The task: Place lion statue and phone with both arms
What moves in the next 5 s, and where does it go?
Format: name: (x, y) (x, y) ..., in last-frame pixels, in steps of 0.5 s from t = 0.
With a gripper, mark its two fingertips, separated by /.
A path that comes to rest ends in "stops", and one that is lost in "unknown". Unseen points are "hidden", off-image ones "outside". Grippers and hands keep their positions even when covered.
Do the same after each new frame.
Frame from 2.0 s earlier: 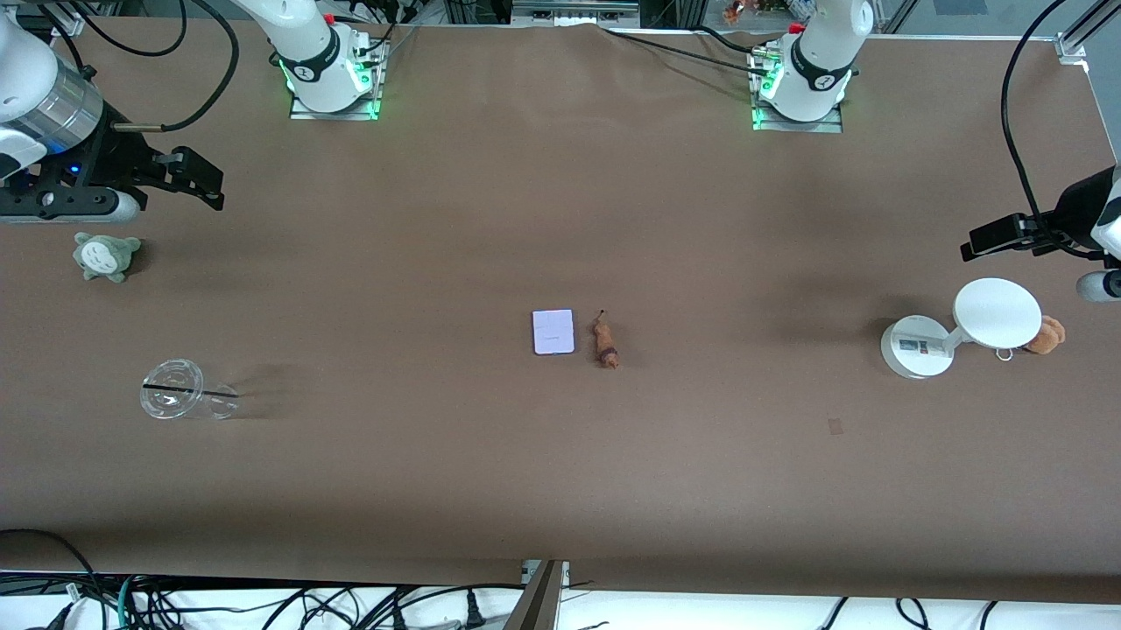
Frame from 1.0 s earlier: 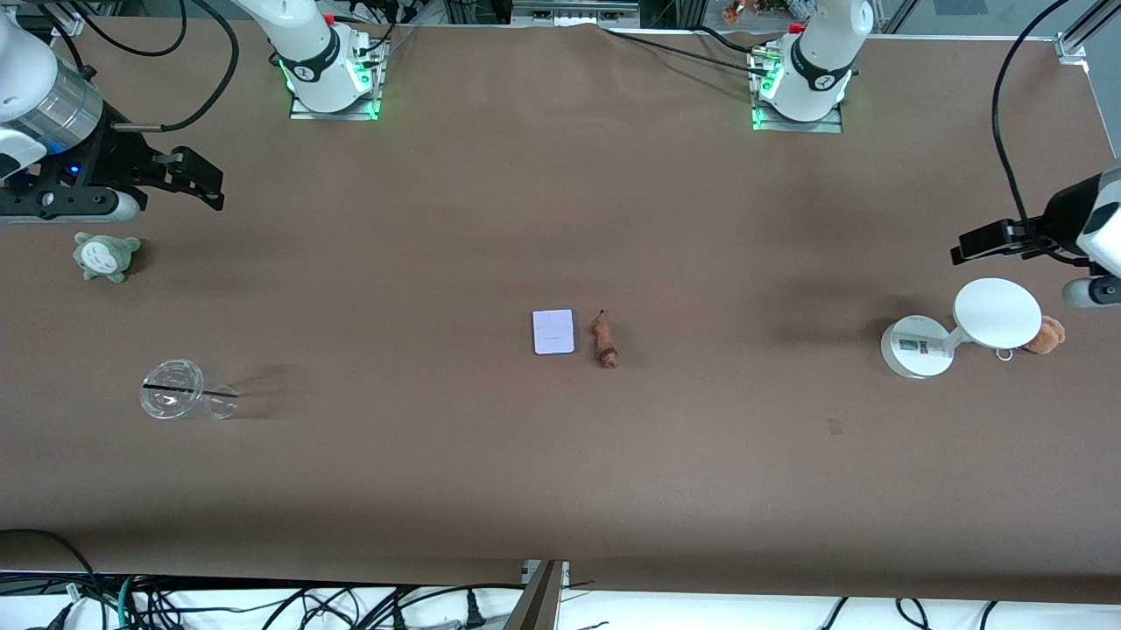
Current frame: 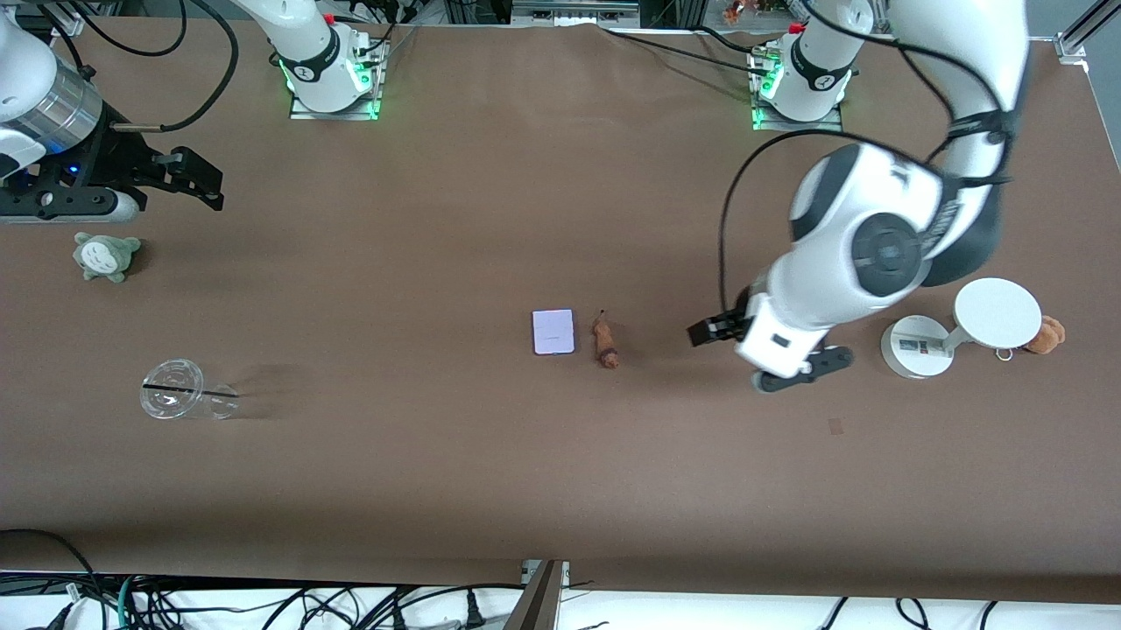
brown lion statue: (604, 341) hidden hidden hidden hidden hidden hidden hidden hidden (858, 339) (853, 341)
robot's left gripper: (700, 338)/(753, 321) (615, 332)/(665, 316) (585, 340)/(631, 326) (581, 347)/(625, 334) (587, 348)/(615, 339) (612, 361)/(628, 356) (740, 363)/(758, 360) (841, 345)/(859, 343) stops
robot's right gripper: (147, 205)/(217, 205) (150, 212)/(220, 213) (187, 246)/(251, 245) (270, 263)/(329, 261) (357, 283)/(413, 284) (359, 286)/(413, 286) (419, 289)/(470, 289) (484, 296)/(532, 290) (509, 313)/(555, 304) (527, 327)/(571, 316) (528, 333)/(572, 321)

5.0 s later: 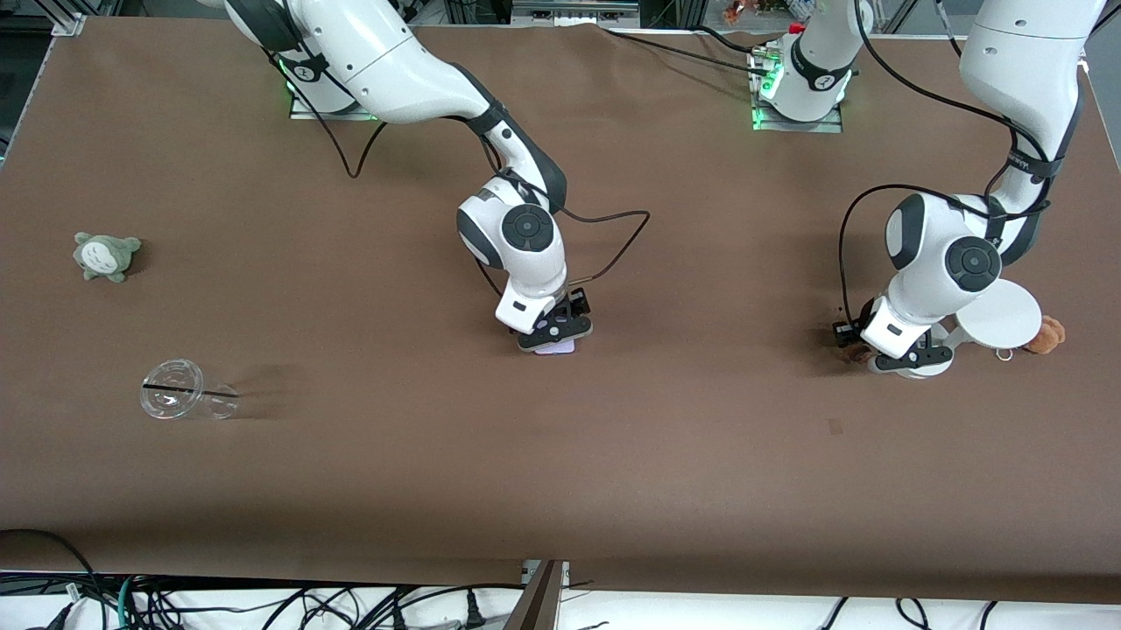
lavender folded phone: (554, 331) (554, 331) (552, 334) (549, 335) (511, 346) (441, 363) (356, 358) (319, 353) (305, 355) (312, 370) (324, 376)
robot's left gripper: (841, 343)/(858, 341) (834, 346)/(864, 342) (835, 344)/(884, 338) (884, 331)/(943, 321) (921, 273)/(985, 260) (953, 239)/(1022, 229) (961, 245)/(1030, 236) (954, 245)/(1023, 236) stops
robot's right gripper: (528, 333)/(571, 321) (531, 336)/(574, 325) (533, 338)/(571, 329) (531, 338)/(569, 329) (482, 356)/(522, 346) (411, 369)/(451, 355) (332, 365)/(373, 356) (285, 353)/(326, 348) (285, 350)/(325, 348) (298, 371)/(337, 370) (308, 376)/(349, 375)

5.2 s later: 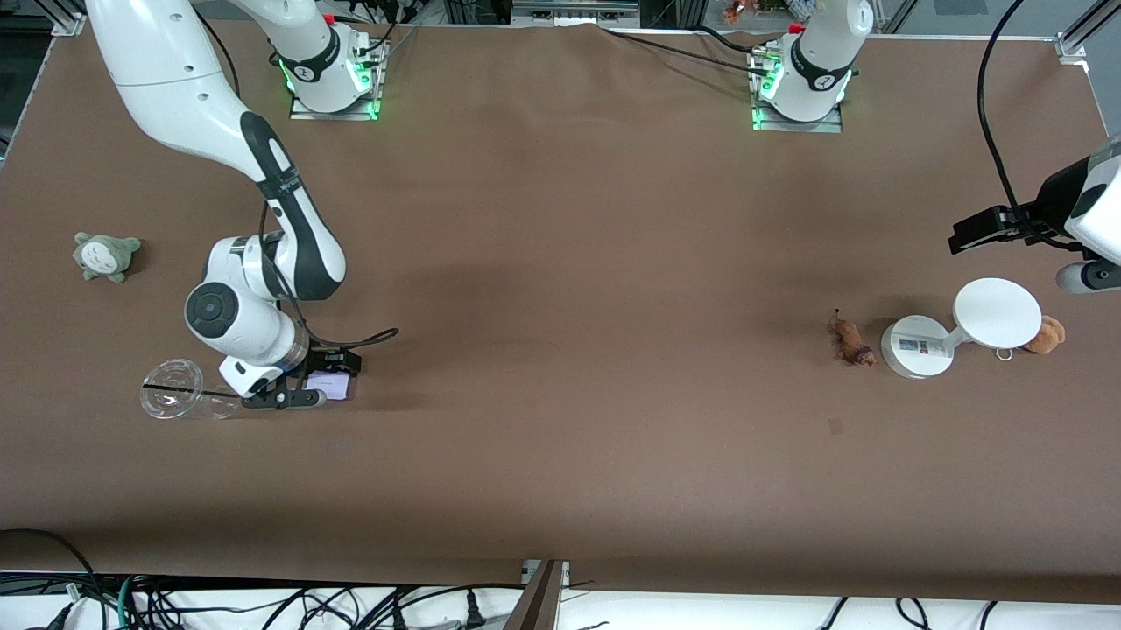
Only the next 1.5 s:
robot's right gripper: (306, 374)/(351, 372) (270, 365)/(319, 360) (194, 280)/(252, 275) (143, 196)/(206, 193)

